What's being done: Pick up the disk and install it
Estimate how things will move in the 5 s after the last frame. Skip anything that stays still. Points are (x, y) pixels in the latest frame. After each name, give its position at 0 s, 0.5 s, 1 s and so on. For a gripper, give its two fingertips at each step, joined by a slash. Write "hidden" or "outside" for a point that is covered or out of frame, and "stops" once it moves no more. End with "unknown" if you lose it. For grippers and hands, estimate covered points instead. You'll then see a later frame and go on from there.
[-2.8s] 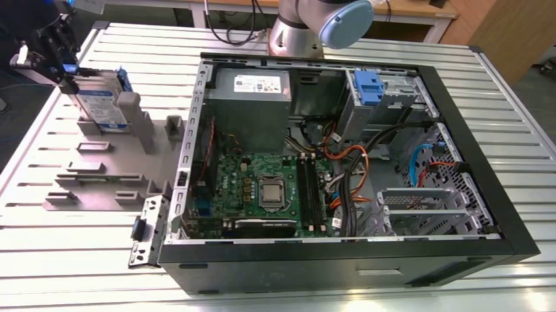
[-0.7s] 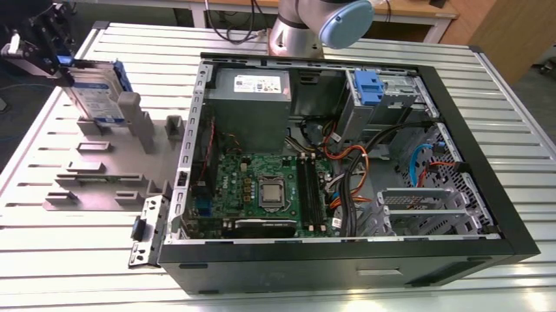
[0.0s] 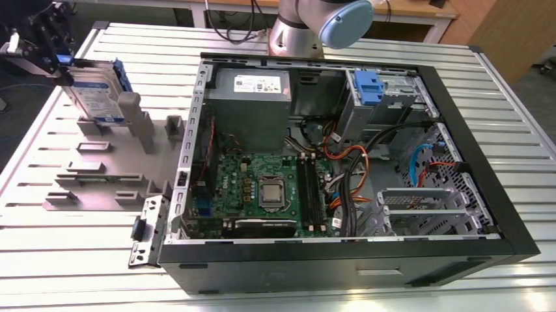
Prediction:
gripper: (76, 74)/(69, 85) (75, 73)/(68, 84) (75, 73)/(68, 84) (75, 73)/(68, 83) (75, 73)/(68, 83) (74, 71)/(67, 82) (73, 69)/(66, 80) (71, 67)/(64, 78) (70, 65)/(63, 76) stops

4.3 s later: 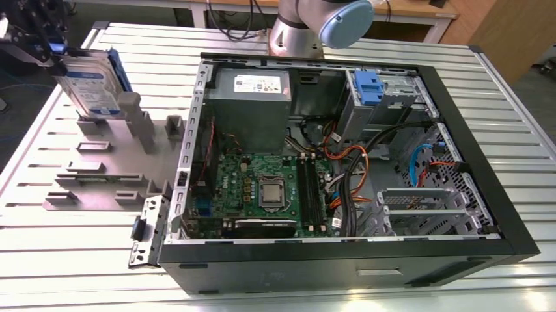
hard disk in blue caddy: (94, 83) (93, 82) (93, 81) (92, 80) (92, 79) (91, 78) (91, 77) (90, 76) stops
gripper: (70, 64)/(63, 75) (69, 63)/(62, 73) (68, 61)/(61, 72) (67, 60)/(60, 71) (67, 59)/(59, 69) (66, 57)/(58, 68) (65, 56)/(57, 67) (64, 55)/(57, 66) (63, 54)/(56, 64) stops

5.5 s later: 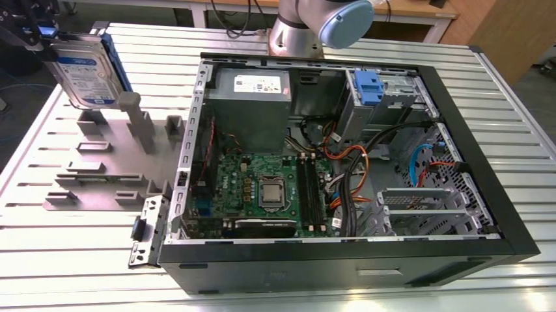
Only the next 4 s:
hard disk in blue caddy: (89, 72) (89, 71) (88, 69) (87, 68) (86, 66) (86, 65) (85, 63) stops
gripper: (61, 50)/(54, 61) (61, 49)/(53, 60) (60, 48)/(52, 59) (59, 46)/(51, 57) (58, 44)/(50, 55) (57, 43)/(49, 54) (56, 41)/(48, 52) stops

